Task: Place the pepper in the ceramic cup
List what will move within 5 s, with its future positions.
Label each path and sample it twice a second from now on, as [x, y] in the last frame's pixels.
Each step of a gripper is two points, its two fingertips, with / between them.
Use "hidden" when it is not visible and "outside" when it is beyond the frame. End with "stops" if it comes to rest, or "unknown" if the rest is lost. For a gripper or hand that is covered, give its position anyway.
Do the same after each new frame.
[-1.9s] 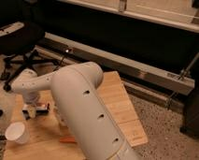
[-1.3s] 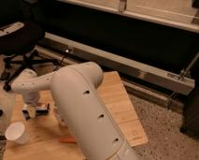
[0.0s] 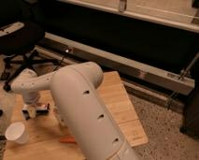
robot's right gripper: [31, 117]/[35, 98] [29, 112]/[33, 92] [29, 112]/[34, 91] [29, 118]/[34, 94] [30, 128]/[35, 103] [31, 136]/[37, 111] [39, 140]/[45, 115] [46, 145]/[52, 120] [48, 148]/[55, 123] [49, 153]/[58, 127] [51, 157]/[60, 130]

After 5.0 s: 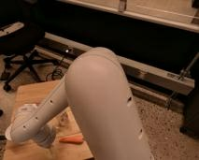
orange pepper: [74, 140] [74, 140] [74, 140] [74, 140] [74, 140] [75, 140] [74, 140] [69, 139] [54, 127] [44, 118] [33, 109]
clear plastic bottle: [61, 115] [61, 115] [61, 115] [61, 115] [61, 114] [62, 113] [62, 112] [60, 111] [58, 107] stops
robot's right gripper: [51, 157]/[60, 130] [54, 158]/[63, 132] [56, 157]/[65, 131] [57, 154]/[66, 129] [60, 153]/[67, 129] [62, 148]/[67, 132] [63, 139]/[64, 136] [59, 137]/[59, 135] [43, 127]/[44, 125] [26, 111]/[26, 110] [15, 105]/[16, 103]

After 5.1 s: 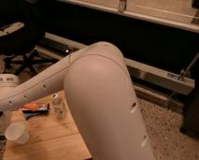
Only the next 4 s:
orange pepper: [30, 107] [25, 111] [19, 114] [16, 116] [12, 118] [6, 123] [2, 128] [7, 128] [11, 129]
robot's right gripper: [13, 106]/[14, 104] [2, 108]/[3, 106] outside outside outside outside outside outside outside

